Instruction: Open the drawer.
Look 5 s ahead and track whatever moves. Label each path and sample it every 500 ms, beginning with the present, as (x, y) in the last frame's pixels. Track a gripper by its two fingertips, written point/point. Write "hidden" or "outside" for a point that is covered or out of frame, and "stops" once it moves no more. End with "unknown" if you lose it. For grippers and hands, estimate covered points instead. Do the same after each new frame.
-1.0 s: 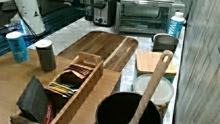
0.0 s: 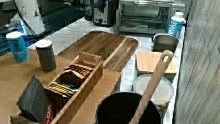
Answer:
wooden drawer with black handle: hidden hidden hidden hidden hidden hidden hidden hidden hidden (70, 79) (74, 73)
black robot gripper: (89, 14)/(101, 12) (85, 27)/(98, 22) (81, 38)/(95, 30) (77, 46)/(92, 37) (74, 53)/(89, 45) (74, 58)/(89, 50) (75, 63)/(90, 56) (76, 69)/(90, 61) (77, 69)/(91, 61) (79, 67)/(91, 60) (84, 61)/(96, 55)

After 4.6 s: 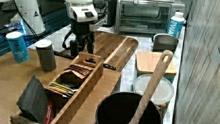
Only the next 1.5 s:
wooden drawer with black handle: (70, 79) (74, 72) (80, 64) (86, 56)
black robot gripper: (79, 67)/(91, 60) (85, 60)/(98, 54) (91, 52)/(103, 47) (96, 45)/(107, 40)

